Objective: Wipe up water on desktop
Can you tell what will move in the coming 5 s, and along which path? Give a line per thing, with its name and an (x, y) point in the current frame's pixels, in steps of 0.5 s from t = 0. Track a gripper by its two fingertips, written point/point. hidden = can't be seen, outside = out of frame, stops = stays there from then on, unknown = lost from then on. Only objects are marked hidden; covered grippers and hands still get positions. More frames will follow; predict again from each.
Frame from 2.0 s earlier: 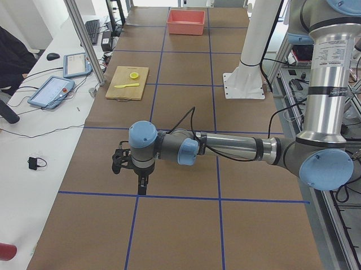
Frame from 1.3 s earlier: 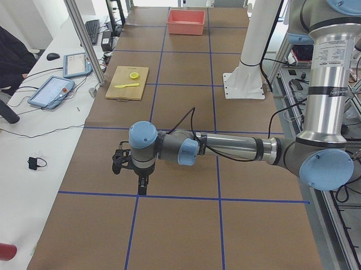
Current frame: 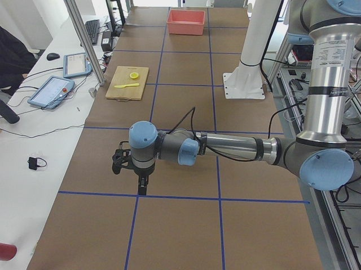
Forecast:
robot's left gripper: (144, 192)/(146, 172) (140, 188)/(143, 168) (137, 176)/(142, 157) (146, 151)/(147, 134) (159, 144)/(160, 128) (166, 143)/(168, 129) (167, 144)/(168, 132) (167, 144)/(168, 135) (166, 141)/(167, 138) (164, 140)/(164, 140) (164, 139)/(164, 138)

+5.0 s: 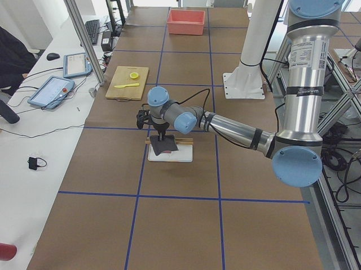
dark grey cloth: (164, 145) (155, 128) (146, 111) (146, 95) (155, 81) (165, 67) (169, 62) (173, 57) (177, 54) stops
robot's left gripper: (164, 139)/(164, 138) (152, 127)/(152, 127) (140, 100)/(139, 100) (144, 80)/(144, 80) (154, 69)/(153, 69) (164, 61)/(164, 60) (171, 54)/(170, 53) (173, 47)/(173, 47) stops
robot's right gripper: (179, 2)/outside (179, 2)/outside (176, 0)/outside (167, 4)/(164, 1) (168, 18)/(161, 16) (175, 34)/(166, 33) (183, 44)/(173, 43) (186, 47)/(176, 46) (185, 48)/(177, 48) (182, 49)/(180, 49) (181, 49)/(181, 49)

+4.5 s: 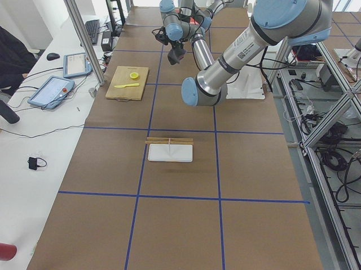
robot's left gripper: (175, 48)/(174, 48) (174, 50)/(172, 48) (173, 54)/(163, 46) (163, 61)/(153, 53) (156, 67)/(146, 58) (153, 76)/(144, 65) (152, 86)/(146, 74) (152, 90)/(146, 78) (151, 95)/(145, 83) stops
robot's right gripper: (182, 49)/(180, 49) (181, 49)/(181, 49) (182, 48)/(182, 48) (182, 43)/(182, 43) (178, 38)/(178, 37) (177, 34)/(177, 34) (180, 40)/(180, 39) (184, 48)/(184, 48) (191, 58)/(190, 58) (198, 66)/(198, 66) (191, 62)/(191, 62)

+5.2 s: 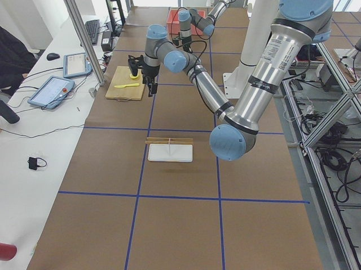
robot's right gripper: (188, 60)/(188, 60) (179, 54)/(178, 54) (173, 48)/(173, 48) (175, 50)/(175, 50) (186, 55)/(186, 55) (201, 60)/(201, 60) (195, 61)/(195, 61) (181, 57)/(181, 57) (166, 45)/(166, 45) (158, 24)/(158, 24) (166, 6)/(166, 6)

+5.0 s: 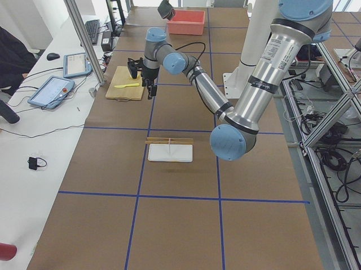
dark grey cloth: (166, 10) (175, 14) (183, 19) (188, 22) stops
robot's left gripper: (150, 99)/(144, 87) (150, 99)/(144, 87) (150, 99)/(144, 87) (151, 104)/(147, 92) (151, 128)/(148, 115) (149, 164)/(149, 147) (150, 192)/(151, 174) (152, 199)/(153, 180) (152, 199)/(154, 179) (151, 207)/(153, 186) (144, 202)/(147, 181)
robot's right gripper: (167, 5)/(167, 5) (183, 4)/(183, 4) (189, 7)/(188, 7) (190, 9)/(190, 6) (189, 8)/(189, 4) (189, 8)/(189, 4) (189, 8)/(189, 4) (190, 9)/(189, 4) (186, 8)/(185, 3) (180, 7)/(180, 2) (179, 8)/(179, 3)

